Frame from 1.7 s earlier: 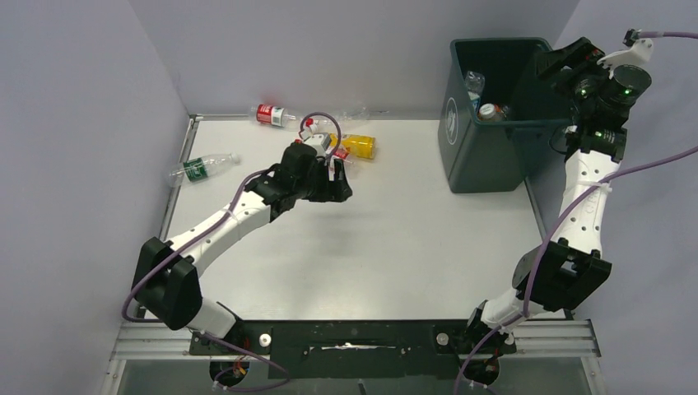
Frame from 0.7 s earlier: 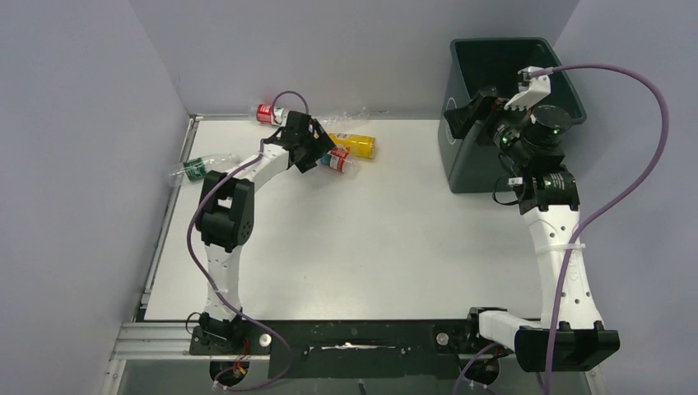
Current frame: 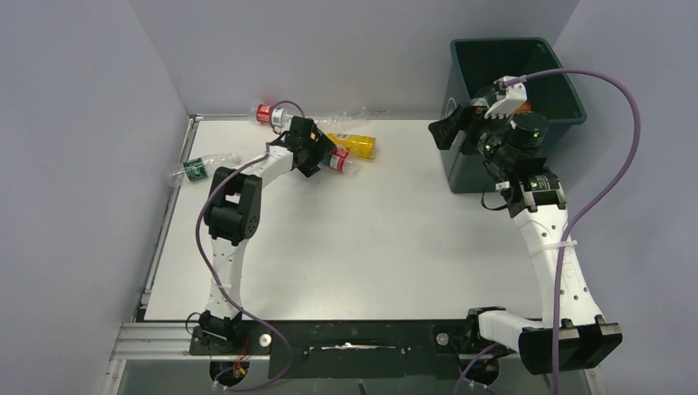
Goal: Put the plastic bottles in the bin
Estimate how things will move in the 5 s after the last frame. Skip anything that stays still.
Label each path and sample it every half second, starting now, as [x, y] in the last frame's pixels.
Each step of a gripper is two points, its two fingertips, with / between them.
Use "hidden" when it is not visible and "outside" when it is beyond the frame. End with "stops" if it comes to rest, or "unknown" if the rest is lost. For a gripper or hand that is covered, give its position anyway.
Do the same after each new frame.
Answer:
red-label water bottle: [333, 157] [333, 159] [325, 176] [338, 170] [365, 175] [382, 181] [386, 178] [396, 166] [450, 111] [516, 74] [511, 87]
robot's left gripper: [319, 168]/[334, 150] [325, 162]/[333, 153] [317, 180]/[325, 172] [327, 170]/[337, 166] [360, 183]/[369, 183] [374, 185]/[381, 188] [379, 185]/[385, 188] [375, 181]/[389, 190] [357, 164]/[373, 174] [353, 166]/[370, 176] [342, 159]/[362, 162]
robot's right gripper: [431, 125]/[460, 125] [424, 133]/[452, 132] [415, 143]/[443, 142] [397, 151]/[422, 149] [388, 151]/[408, 151] [381, 159]/[401, 161] [379, 163]/[393, 164] [383, 156]/[394, 156] [448, 85]/[463, 86] [529, 43]/[547, 49] [520, 50]/[546, 63]

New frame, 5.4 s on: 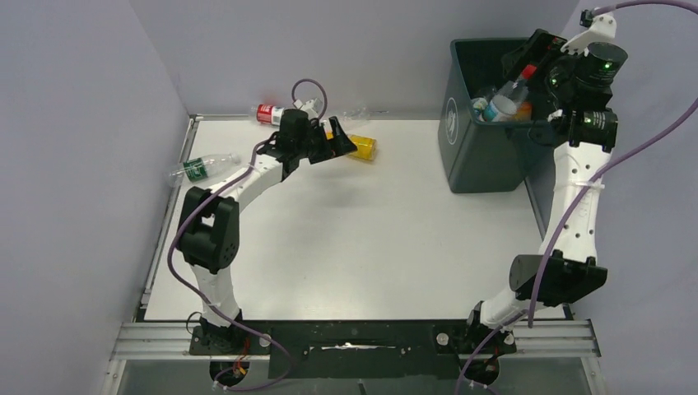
red-label water bottle: [507, 97] hidden hidden hidden [492, 100] stops
yellow bottle: [348, 144] [348, 144] [348, 144] [347, 144] [347, 144] [343, 146] [339, 148] [336, 149] [324, 153] [318, 155] [319, 155]
robot's left gripper: [335, 154]/[355, 148] [337, 146]/[354, 134] [340, 145]/[353, 129] [341, 156]/[353, 138] [342, 154]/[350, 139] [337, 160]/[340, 153] [324, 186]/[328, 180] [300, 186]/[308, 177] [294, 197]/[303, 188] [291, 198]/[300, 189] [286, 203]/[297, 192]
robot's right gripper: [507, 57]/[540, 66] [506, 74]/[543, 82] [424, 117]/[458, 114] [406, 134]/[438, 131] [392, 143]/[423, 139] [380, 157]/[410, 150] [367, 149]/[395, 141] [364, 129]/[386, 123] [340, 143]/[358, 135] [346, 185]/[363, 175] [332, 143]/[354, 130]

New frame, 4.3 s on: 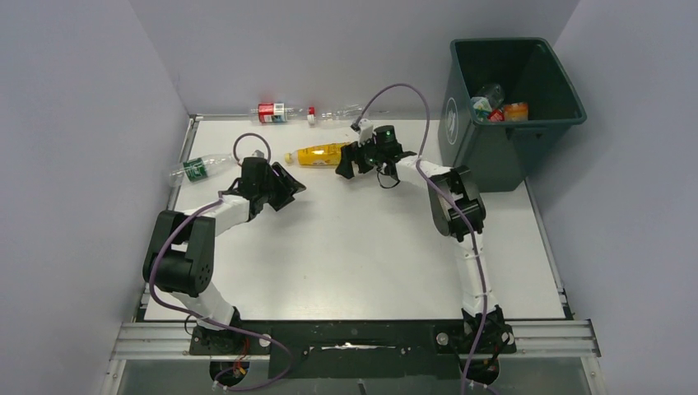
yellow bottle: [317, 155] [318, 155] [319, 155] [318, 156] [312, 160] [308, 166] [319, 138] [365, 91] [461, 58] [496, 55] [476, 70]
robot's left gripper: [294, 197]/[303, 188] [287, 202]/[296, 193] [282, 204]/[297, 189] [281, 208]/[296, 193] [281, 211]/[296, 196] [280, 211]/[296, 196] [276, 208]/[292, 194] [270, 196]/[287, 182] [270, 196]/[287, 182] [270, 197]/[287, 182] [260, 183]/[277, 168]
robot's right gripper: [338, 171]/[355, 161] [338, 174]/[357, 162] [328, 135]/[348, 124] [328, 157]/[345, 147] [325, 174]/[340, 163] [317, 178]/[328, 168] [329, 166]/[343, 154] [364, 122]/[383, 110] [457, 81]/[482, 77] [492, 68]/[522, 69] [483, 75]/[517, 77]

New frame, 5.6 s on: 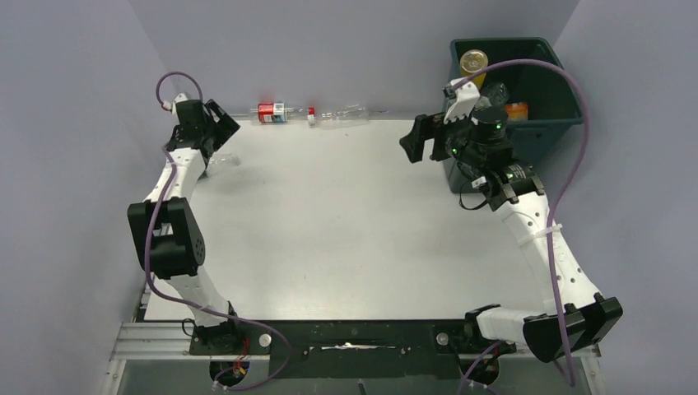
green-label bottle: [203, 168] [208, 174] [214, 180] [219, 185] [257, 196] [293, 206] [326, 213] [349, 213] [361, 210] [372, 206] [436, 122]
robot's left gripper: [216, 143]/[235, 126] [185, 146]/[206, 131] [178, 163]/[199, 150] [188, 184]/[209, 171] [223, 198]/[244, 184] [246, 213]/[265, 196] [263, 224]/[283, 209] [265, 222]/[285, 208] [267, 219]/[287, 205] [271, 219]/[291, 206] [275, 209]/[295, 197]
robot's right gripper: [401, 141]/[431, 132] [366, 178]/[393, 164] [341, 201]/[367, 183] [335, 210]/[360, 192] [329, 225]/[353, 207] [325, 227]/[351, 213] [328, 221]/[355, 216] [327, 212]/[356, 211] [348, 229]/[375, 226] [363, 217]/[382, 215] [400, 131]/[422, 133]

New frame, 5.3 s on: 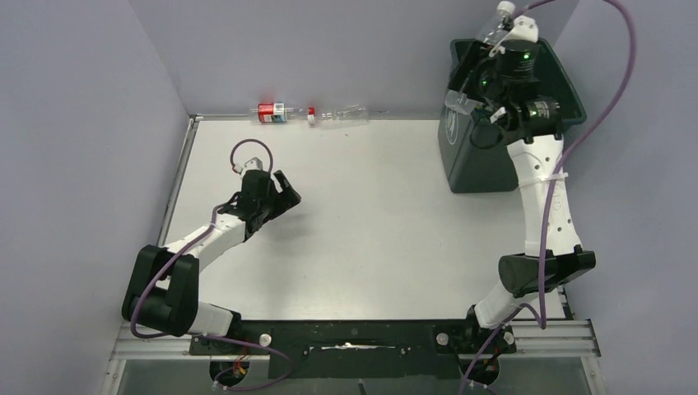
green-label bottle: [479, 63] [525, 68] [496, 101] stops
robot's left gripper: [278, 209]/[298, 197] [283, 207]/[304, 196] [290, 201]/[313, 192] [293, 193]/[318, 185] [300, 133]/[323, 128] [304, 117]/[325, 113] [326, 100]/[348, 98] [334, 115]/[354, 115] [341, 162]/[364, 164] [313, 101]/[333, 99] [326, 98]/[345, 98]
robot's right gripper: [455, 74]/[478, 80] [514, 72]/[535, 83] [509, 74]/[539, 89] [502, 96]/[534, 107] [446, 142]/[474, 145] [402, 154]/[428, 156] [390, 157]/[417, 159] [390, 167]/[417, 168] [388, 175]/[414, 174] [382, 189]/[409, 188] [378, 196]/[404, 196]

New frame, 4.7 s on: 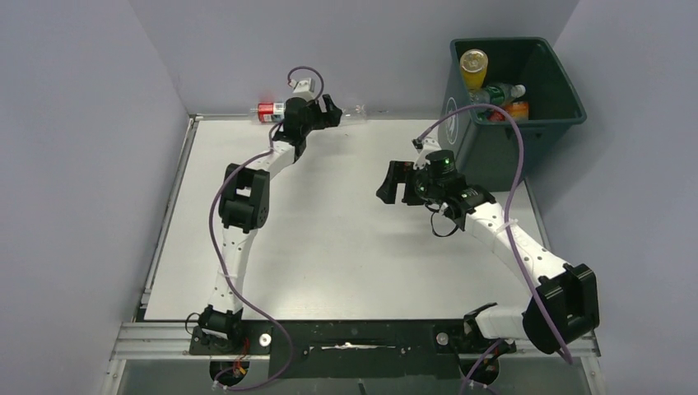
clear unlabeled bottle: [340, 115] [340, 115] [346, 132] [355, 170] [352, 188] [345, 187] [340, 187] [335, 187] [373, 134] [413, 79] [465, 39]
robot's left gripper: [321, 112]/[340, 111] [327, 91]/[346, 91] [329, 109]/[345, 108] [343, 177]/[359, 180] [310, 162]/[330, 161] [278, 178]/[301, 171] [275, 185]/[298, 178] [274, 187]/[297, 179] [276, 188]/[299, 180] stops
robot's right gripper: [379, 193]/[406, 193] [377, 198]/[403, 197] [376, 196]/[402, 195] [386, 189]/[413, 189] [381, 195]/[408, 193] [349, 200]/[375, 198] [326, 187]/[353, 185] [331, 197]/[346, 195] [340, 178]/[356, 175] [380, 113]/[399, 111] [469, 60]/[495, 63]

